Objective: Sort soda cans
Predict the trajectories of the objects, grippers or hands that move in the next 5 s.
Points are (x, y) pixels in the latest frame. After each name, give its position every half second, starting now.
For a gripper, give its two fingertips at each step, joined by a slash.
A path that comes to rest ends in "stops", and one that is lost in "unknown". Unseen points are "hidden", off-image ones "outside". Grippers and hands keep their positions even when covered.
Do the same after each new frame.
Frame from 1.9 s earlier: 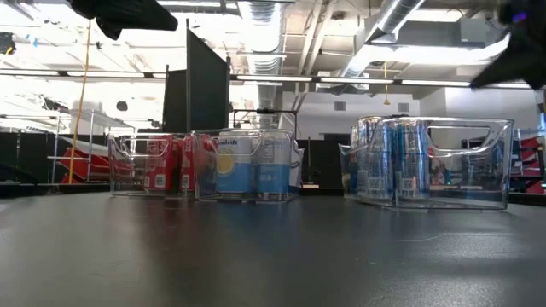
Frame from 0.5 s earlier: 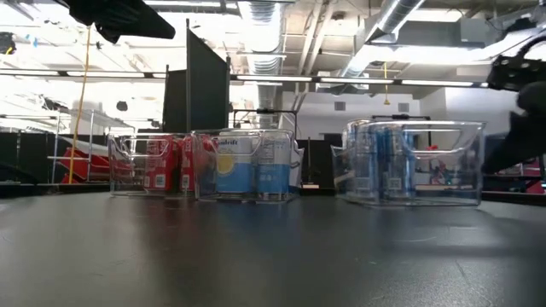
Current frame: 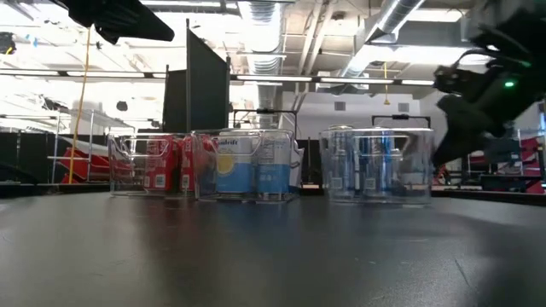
clear bin with slim blue-silver cans: (377, 166) (369, 167) (369, 167) (364, 167) (357, 168) (351, 169) (351, 169) (354, 169) stops
robot's left gripper: (173, 36)/(173, 35) (172, 40)/(171, 39) (170, 43)/(170, 42) (170, 44)/(169, 43) (170, 44)/(169, 44) (169, 48)/(169, 47) (169, 48)/(169, 47) (169, 48)/(169, 47) (169, 48)/(169, 47) (169, 48)/(169, 47) (165, 59)/(166, 59)
robot's right gripper: (430, 163)/(430, 163) (416, 163)/(416, 163) (416, 162)/(416, 162) (424, 185)/(424, 185) (425, 197)/(425, 197) (425, 196)/(425, 196) (410, 184)/(410, 184) (410, 183)/(410, 183) (405, 187)/(405, 187) (348, 142)/(348, 142) (290, 116)/(290, 116)

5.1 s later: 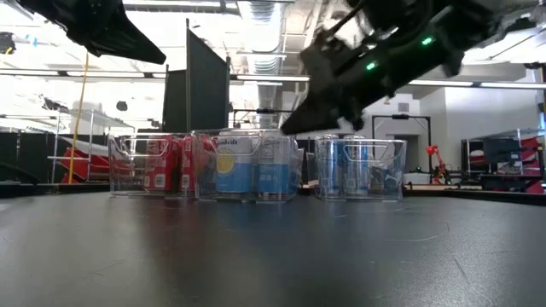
clear bin with white-blue Spindrift cans: (247, 165) (247, 165) (256, 167) (266, 168) stops
clear bin with red cola cans: (164, 165) (164, 165) (164, 165) (164, 165) (164, 165) (164, 165) (166, 166) (170, 166) (174, 166) stops
robot's left gripper: (165, 60)/(166, 59) (159, 72)/(159, 72) (157, 76)/(157, 76) (157, 76)/(157, 76) (156, 78)/(156, 78) (152, 83)/(152, 83) (137, 116)/(137, 116) (148, 158)/(149, 159) (177, 166)/(178, 167) (188, 169)/(188, 169) (190, 80)/(189, 80)
robot's right gripper: (283, 127)/(283, 127) (239, 168)/(239, 168) (259, 176)/(259, 176) (274, 179)/(274, 179) (283, 182)/(283, 182) (227, 145)/(227, 145) (224, 139)/(224, 139) (223, 138)/(223, 138) (223, 138)/(223, 138) (223, 138)/(223, 138) (225, 49)/(225, 49)

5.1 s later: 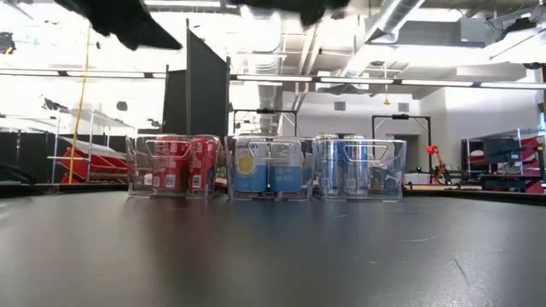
robot's left gripper: (183, 52)/(182, 51) (140, 21)/(139, 20) (131, 75)/(131, 74) (130, 90)/(131, 89) (135, 103)/(135, 103) (138, 129)/(138, 129) (139, 128)/(139, 128) (136, 103)/(136, 103) (123, 80)/(123, 80) (119, 66)/(119, 66) (108, 64)/(108, 64)
robot's right gripper: (233, 6)/(233, 6) (337, 2)/(337, 2) (410, 50)/(410, 50) (417, 57)/(417, 57) (417, 56)/(417, 56) (417, 65)/(417, 65) (418, 76)/(418, 76) (416, 68)/(416, 68) (429, 74)/(429, 74) (448, 67)/(448, 67) (449, 64)/(449, 64)

